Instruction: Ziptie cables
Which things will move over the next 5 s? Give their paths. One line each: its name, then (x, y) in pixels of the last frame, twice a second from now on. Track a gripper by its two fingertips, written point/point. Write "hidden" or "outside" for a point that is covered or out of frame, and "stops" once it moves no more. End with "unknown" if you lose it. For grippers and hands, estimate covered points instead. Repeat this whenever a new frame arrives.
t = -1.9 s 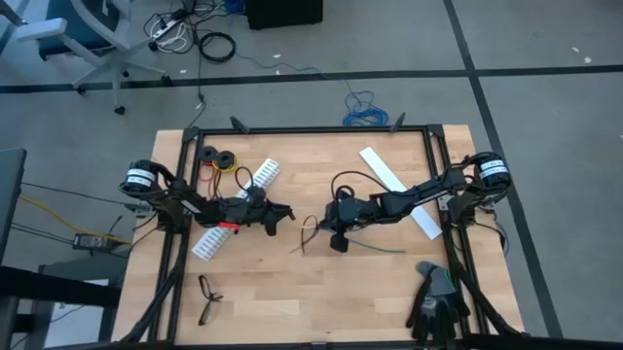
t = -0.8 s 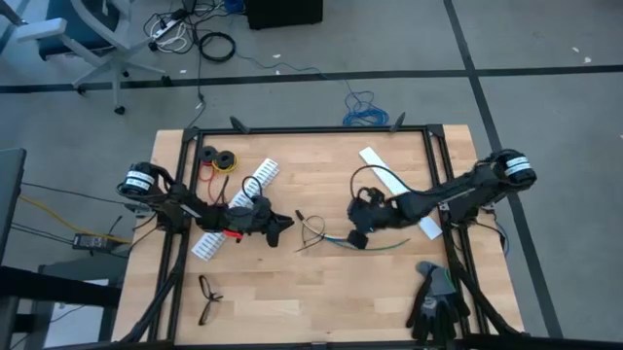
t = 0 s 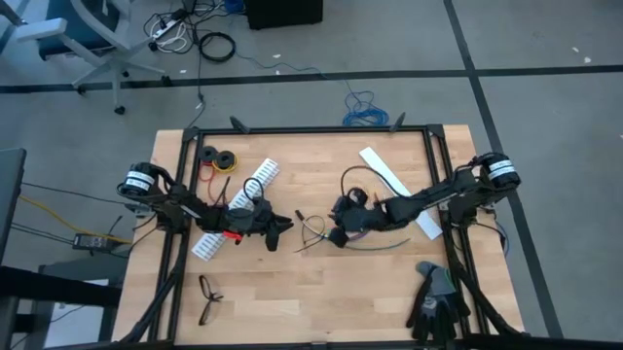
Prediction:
black zip tie: (311, 229) (311, 229) (311, 232) (317, 232) (323, 232) (324, 232) (324, 233) (322, 234) stops
black zip tie: (311, 244) (311, 245) (302, 255) (307, 263) (316, 268) (317, 268) (318, 269) (309, 264) (302, 259) stops
robot's left gripper: (292, 221)/(294, 225) (291, 221)/(293, 225) (291, 221)/(293, 225) (292, 220)/(294, 224) (307, 217)/(309, 221) (313, 213)/(314, 216) (314, 212)/(315, 215) (315, 215)/(315, 216) (304, 212)/(304, 213) stops
robot's right gripper: (328, 216)/(331, 212) (311, 227)/(313, 220) (312, 235)/(314, 229) (316, 226)/(316, 225) (316, 223)/(316, 223) (316, 225)/(316, 225) (317, 228)/(317, 228) (317, 226)/(317, 226) (324, 232)/(325, 227) (316, 257)/(316, 252) (310, 255)/(309, 250)

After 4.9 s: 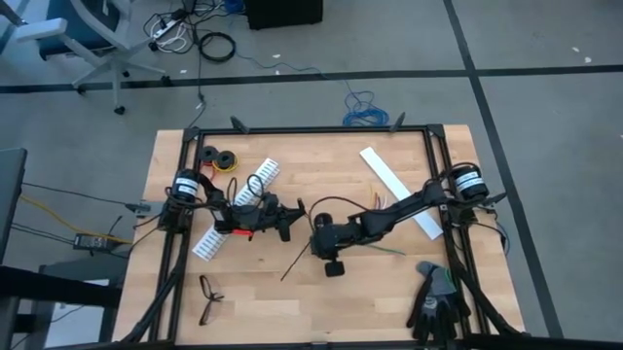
multicolored cable bundle: (348, 226) (348, 225) (348, 226) (348, 226) (348, 226) (348, 226) (346, 226) (339, 223) (333, 221) (331, 219) (331, 216)
black zip tie: (318, 234) (317, 233) (318, 234) (318, 234) (318, 234) (317, 234) (322, 233) (332, 229) (342, 224) stops
black zip tie: (300, 255) (304, 254) (303, 253) (301, 254) (301, 254) (300, 255) (310, 249) (310, 240) (310, 231) (311, 228) (311, 226)
robot's left gripper: (304, 211)/(305, 212) (305, 211)/(305, 211) (305, 212)/(305, 212) (304, 212)/(304, 212) (304, 212)/(304, 213) (304, 212)/(304, 212) (300, 212)/(300, 212) (297, 212)/(297, 212) (293, 218)/(293, 218) (281, 211)/(281, 211) (288, 207)/(288, 208)
robot's right gripper: (311, 254)/(310, 249) (312, 248)/(311, 247) (313, 251)/(313, 250) (316, 250)/(315, 250) (311, 255)/(310, 249) (315, 254)/(314, 249) (319, 245)/(319, 245) (332, 231)/(332, 231) (345, 228)/(345, 228) (345, 227)/(345, 227) (335, 234)/(335, 234)

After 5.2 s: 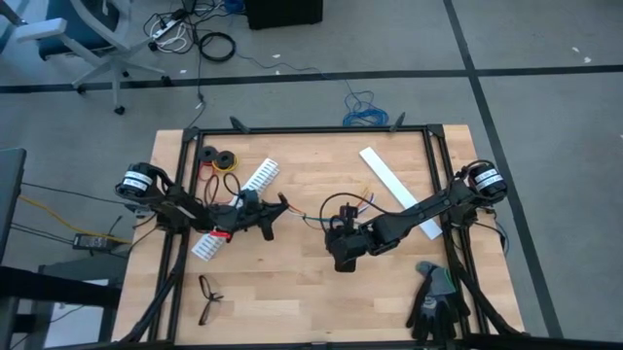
black zip tie: (311, 223) (310, 224) (308, 225) (304, 223) (300, 221) (296, 220) (292, 221) (289, 225) (286, 229) stops
robot's left gripper: (288, 205)/(288, 206) (289, 205)/(291, 208) (285, 203)/(289, 210) (281, 196)/(286, 204) (273, 185)/(279, 193) (285, 158)/(291, 168) (323, 190)/(324, 201) (340, 220)/(337, 231) (348, 229)/(345, 239) (348, 229)/(347, 239) (349, 229)/(349, 234)
robot's right gripper: (331, 236)/(331, 236) (333, 236)/(333, 236) (338, 235)/(338, 235) (339, 235)/(339, 235) (338, 228)/(338, 228) (361, 205)/(361, 205) (366, 223)/(366, 223) stops

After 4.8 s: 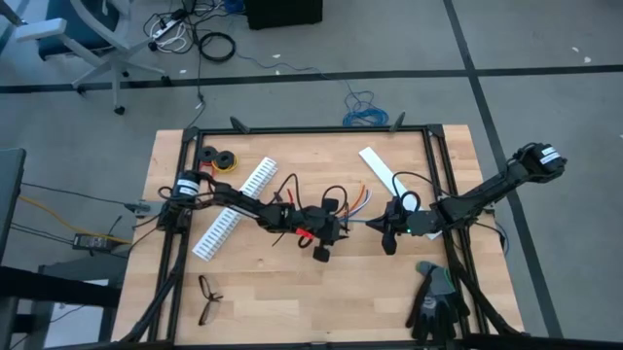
multicolored cable bundle: (329, 214) (329, 214) (332, 223) (335, 232) (338, 239) stops
black zip tie: (347, 219) (346, 218) (345, 224) (344, 231) (344, 236) (345, 236) (346, 235) (346, 237) (348, 236) (352, 239) (355, 241)
black zip tie: (285, 232) (285, 231) (287, 229) (288, 226) (289, 224) (289, 223) (289, 223) (289, 224) (288, 223) (292, 215) (293, 213)
robot's left gripper: (349, 230)/(348, 236) (348, 230)/(348, 231) (353, 235)/(353, 235) (345, 227)/(345, 227) (344, 228)/(344, 228) (345, 226)/(345, 226) (346, 226)/(346, 226) (347, 225)/(347, 225) (348, 221)/(348, 221) (350, 210)/(350, 210) (349, 193)/(349, 193)
robot's right gripper: (366, 224)/(366, 224) (366, 224)/(366, 224) (365, 230)/(365, 230) (348, 235)/(348, 235) (344, 235)/(345, 229) (341, 228)/(343, 223) (339, 227)/(340, 226) (343, 235)/(343, 234) (345, 242)/(345, 241) (351, 249)/(351, 248) (354, 255)/(354, 253)

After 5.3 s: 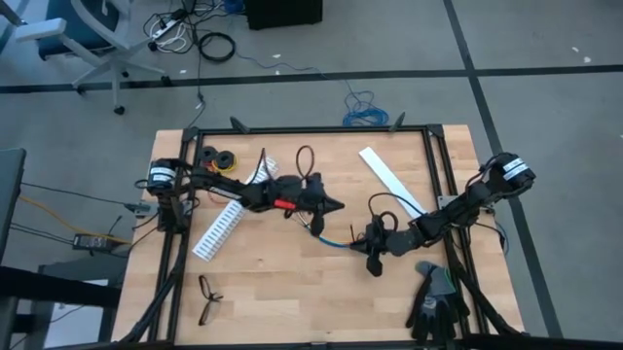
black zip tie: (291, 218) (280, 233) (276, 236) (275, 236) (275, 236) (275, 236) (274, 236) (274, 238) (276, 241) (278, 236) (278, 234)
robot's left gripper: (344, 204)/(344, 204) (332, 228)/(332, 228) (332, 228)/(332, 229) (330, 227)/(330, 228) (329, 226)/(330, 233) (329, 226)/(330, 233) (329, 225)/(330, 233) (331, 227)/(332, 234) (344, 228)/(345, 235) (350, 226)/(350, 233) (350, 227)/(350, 231)

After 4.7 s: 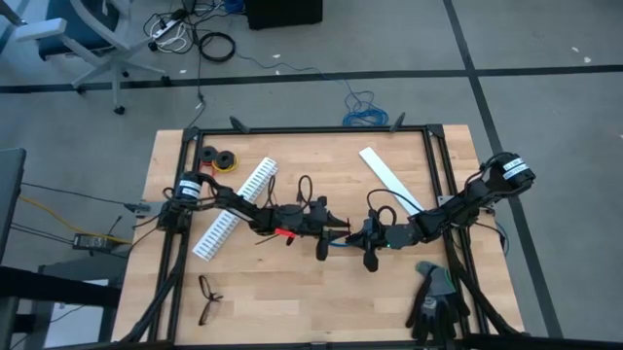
black zip tie: (350, 233) (349, 234) (349, 233) (349, 232) (349, 232) (349, 229) (349, 226) (349, 222) stops
black zip tie: (278, 234) (278, 234) (278, 234) (278, 233) (278, 233) (278, 229) (280, 225) stops
robot's left gripper: (351, 225)/(351, 232) (350, 229)/(350, 229) (351, 228)/(351, 230) (351, 227)/(351, 229) (351, 225)/(351, 226) (352, 219)/(352, 219) (351, 212)/(351, 212) (350, 204)/(350, 204) (351, 192)/(351, 192) (350, 187)/(350, 187) (351, 201)/(351, 201)

